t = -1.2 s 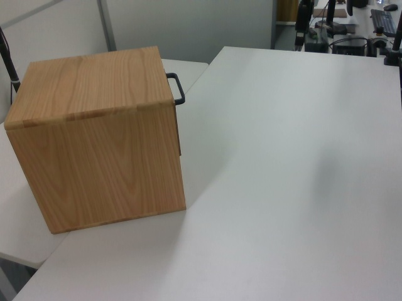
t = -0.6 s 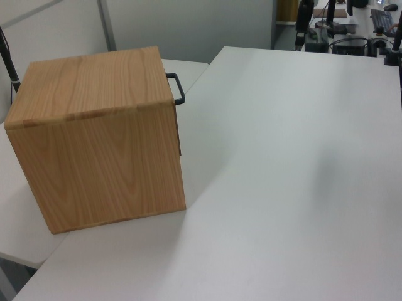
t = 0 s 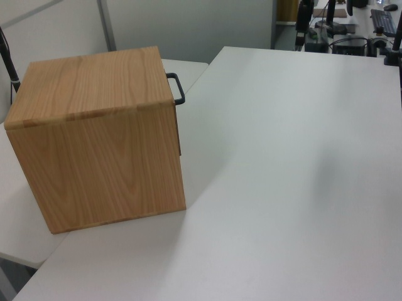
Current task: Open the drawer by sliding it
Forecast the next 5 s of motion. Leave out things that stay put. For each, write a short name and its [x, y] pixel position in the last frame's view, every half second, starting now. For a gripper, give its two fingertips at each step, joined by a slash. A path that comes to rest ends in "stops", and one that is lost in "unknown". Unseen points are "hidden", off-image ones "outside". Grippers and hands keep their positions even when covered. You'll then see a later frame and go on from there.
wooden drawer with black handle: [119, 108] [119, 108] [119, 108] [119, 108] [119, 108] [119, 108] [120, 108] [131, 106] [165, 102] [191, 99] [209, 97]
gripper: [304, 34]/[299, 46] [297, 35]/[286, 44] [253, 51]/[234, 48] [210, 66]/[198, 59] [191, 82]/[179, 74] [184, 89]/[172, 82] [179, 90]/[174, 88] [189, 89]/[184, 87] [223, 83]/[218, 82] [248, 79]/[244, 78] [265, 77]/[261, 77]

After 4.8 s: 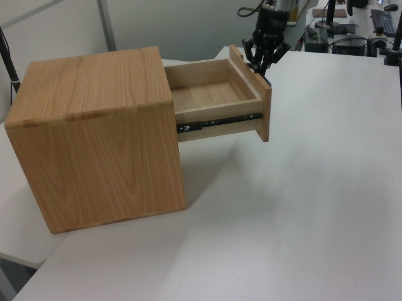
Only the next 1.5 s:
gripper: [260, 78]/[256, 78] [274, 73]/[262, 73] [297, 48]/[268, 50] [318, 37]/[296, 48]

